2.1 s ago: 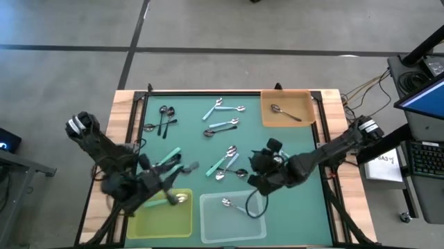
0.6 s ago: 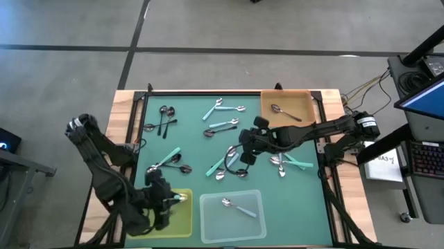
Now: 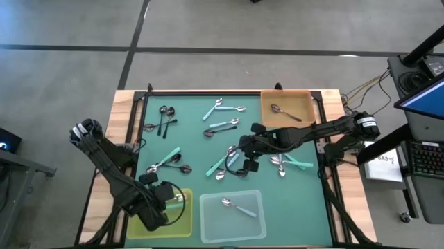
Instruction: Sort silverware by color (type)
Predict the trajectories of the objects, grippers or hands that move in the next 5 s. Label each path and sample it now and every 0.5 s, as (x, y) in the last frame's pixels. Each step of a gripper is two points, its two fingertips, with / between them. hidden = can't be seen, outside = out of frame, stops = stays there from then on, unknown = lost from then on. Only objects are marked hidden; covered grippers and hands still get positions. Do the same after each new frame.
green-handled spoon: (221, 160) (221, 160) (221, 160) (221, 160) (221, 161) (221, 147) (205, 150) (201, 156) (198, 163) (195, 169) (191, 176)
robot's left gripper: (164, 198)/(165, 202) (184, 178)/(186, 184) (185, 169)/(187, 176) (177, 165)/(180, 172) (176, 163)/(179, 169) (188, 165)/(191, 170) (183, 155)/(187, 159) (184, 155)/(189, 159) (186, 157)/(187, 158) (185, 156)/(187, 157) (181, 166)/(182, 167)
robot's right gripper: (242, 150)/(243, 147) (243, 153)/(243, 149) (227, 164)/(226, 160) (221, 164)/(220, 161) (221, 166)/(221, 163) (218, 149)/(218, 148) (204, 151)/(204, 150) (201, 155)/(201, 154) (201, 157)/(201, 155) (206, 156)/(205, 148) (229, 150)/(231, 142)

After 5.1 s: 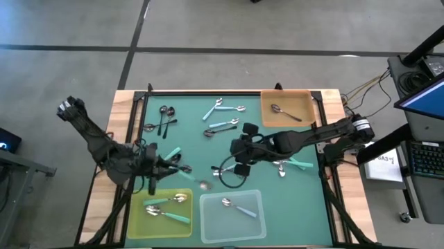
green-handled spoon: (191, 178) (146, 196) (136, 199) (152, 208) (157, 214) stops
blue-handled spoon: (229, 168) (229, 168) (229, 168) (229, 168) (229, 168) (229, 168) (228, 168) (228, 168) (231, 190) (232, 208) (232, 217)
robot's left gripper: (177, 168)/(178, 170) (143, 177)/(144, 178) (136, 188)/(137, 189) (159, 190)/(161, 200) (170, 187)/(172, 197) (170, 185)/(172, 195) (170, 184)/(173, 194) (174, 178)/(178, 187) (174, 177)/(178, 187) (169, 175)/(172, 184) (160, 161)/(164, 169)
robot's right gripper: (232, 151)/(233, 143) (234, 151)/(236, 145) (234, 151)/(236, 145) (241, 152)/(242, 146) (237, 163)/(236, 158) (235, 165)/(235, 160) (234, 170)/(234, 166) (231, 163)/(231, 162) (236, 196)/(236, 195) (240, 208)/(239, 206) (239, 208)/(238, 201)

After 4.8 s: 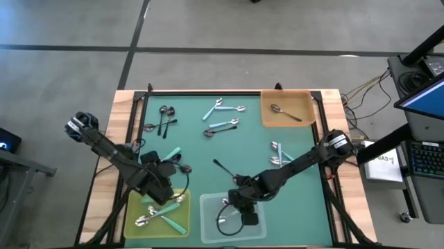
green-handled spoon: (164, 160) (163, 161) (164, 161) (165, 162) (167, 161) (173, 167) (169, 196) (161, 207) (155, 212) stops
robot's left gripper: (165, 168)/(169, 177) (159, 152)/(164, 159) (166, 150)/(171, 158) (168, 152)/(173, 159) (170, 153)/(171, 155) (185, 160)/(185, 162) (169, 201)/(169, 203) (161, 207)/(162, 212) (169, 190)/(170, 199) (176, 178)/(177, 187) (178, 167)/(179, 176)
robot's right gripper: (238, 210)/(238, 204) (240, 204)/(239, 197) (242, 201)/(241, 194) (241, 201)/(241, 194) (242, 201)/(241, 194) (243, 200)/(242, 193) (244, 199)/(243, 192) (245, 193)/(244, 186) (262, 170)/(263, 165) (273, 157)/(276, 153) (276, 154)/(281, 150)

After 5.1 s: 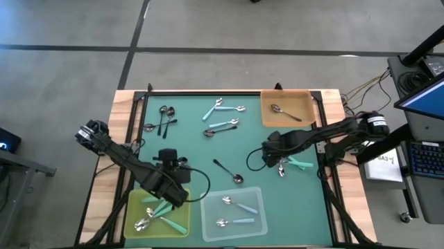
blue-handled spoon: (280, 160) (282, 160) hidden hidden (239, 143) (237, 145) (234, 148) (233, 152) (233, 155) (234, 158) (232, 160)
green-handled spoon: (291, 163) (291, 163) (290, 158) (291, 154) stops
robot's left gripper: (178, 166)/(179, 175) (178, 163)/(178, 172) (182, 156)/(184, 165) (198, 146)/(203, 153) (206, 140)/(214, 146) (220, 146)/(224, 154) (224, 149)/(227, 157) (222, 144)/(225, 152) (227, 152)/(228, 156) (228, 156)/(228, 158) (228, 157)/(228, 158)
robot's right gripper: (275, 154)/(280, 150) (277, 155)/(282, 152) (276, 152)/(277, 152) (258, 146)/(258, 145) (235, 143)/(235, 142) (228, 143)/(228, 142) (227, 143)/(227, 142) (227, 154)/(227, 153) (226, 157)/(226, 156) stops

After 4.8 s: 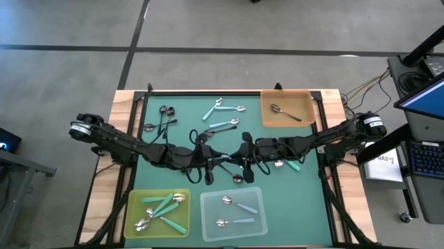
blue-handled spoon: (234, 160) (230, 161) (226, 162) (224, 171) (224, 190) (225, 209) (224, 213) stops
robot's left gripper: (228, 157)/(228, 158) (228, 158)/(228, 159) (228, 160)/(229, 161) (226, 176)/(226, 177) (227, 198)/(227, 202) (234, 200)/(233, 209) (234, 192)/(233, 198) (232, 186)/(231, 192) (231, 186)/(230, 192) (230, 187)/(229, 193) (224, 184)/(223, 190)
robot's right gripper: (226, 159)/(226, 158) (226, 159)/(226, 158) (226, 161)/(227, 156) (250, 162)/(250, 156) (265, 167)/(267, 162) (285, 167)/(286, 162) (289, 161)/(289, 155) (290, 156)/(289, 150) (289, 158)/(288, 152) (290, 156)/(290, 155) (266, 146)/(266, 145)

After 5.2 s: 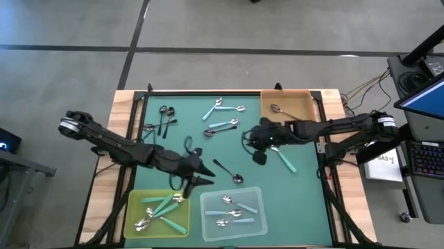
green-handled spoon: hidden (221, 151) (210, 162) (211, 163) (211, 160) (210, 158) (211, 159) (206, 158) (182, 184) (167, 213) (165, 225)
robot's left gripper: (215, 176)/(214, 182) (207, 145)/(208, 150) (211, 154)/(211, 160) (211, 156)/(211, 163) (211, 157)/(211, 164) (212, 157)/(212, 164) (214, 160)/(214, 160) (212, 158)/(212, 159) (190, 185)/(190, 186) (165, 204)/(165, 206) (180, 187)/(178, 194)
robot's right gripper: (246, 145)/(246, 143) (217, 156)/(217, 154) (208, 164)/(208, 162) (210, 164)/(210, 162) (210, 159)/(210, 158) (210, 162)/(210, 160) (209, 164)/(209, 162) (214, 166)/(213, 158) (222, 165)/(222, 158) stops

